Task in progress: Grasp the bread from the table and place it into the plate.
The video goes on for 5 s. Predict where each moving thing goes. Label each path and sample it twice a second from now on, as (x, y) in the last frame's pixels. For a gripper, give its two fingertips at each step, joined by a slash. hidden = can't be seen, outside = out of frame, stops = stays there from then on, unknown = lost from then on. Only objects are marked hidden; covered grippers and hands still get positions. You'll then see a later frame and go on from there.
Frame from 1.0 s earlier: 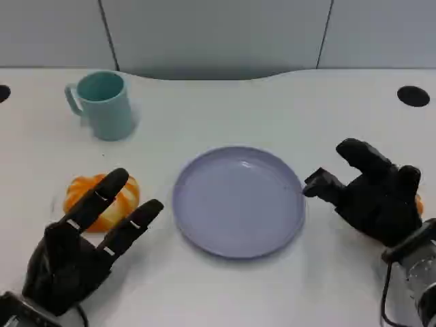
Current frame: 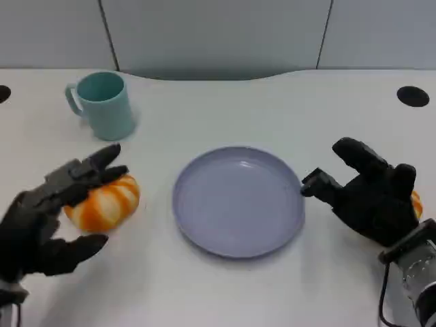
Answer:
orange striped bread: (102, 202) (102, 202) (102, 202) (107, 198) (118, 187) (139, 155) (167, 108) (198, 119) (230, 170) (238, 183) (239, 185)
left gripper: (106, 238)/(119, 146) (122, 215)/(115, 119) (114, 214)/(100, 131) (101, 219)/(89, 155) (113, 210)/(107, 165) (130, 184)/(128, 143) (154, 143)/(153, 99) (178, 152)/(178, 98) (203, 193)/(202, 126) (125, 208)/(156, 144) (58, 234)/(123, 177)
right gripper: (302, 191)/(335, 146) (300, 189)/(334, 145) (302, 195)/(335, 151) (306, 206)/(336, 160) (307, 210)/(335, 164) (303, 207)/(331, 162) (295, 199)/(325, 155) (291, 195)/(322, 152) (290, 194)/(322, 150) (288, 195)/(320, 150) (298, 203)/(328, 157)

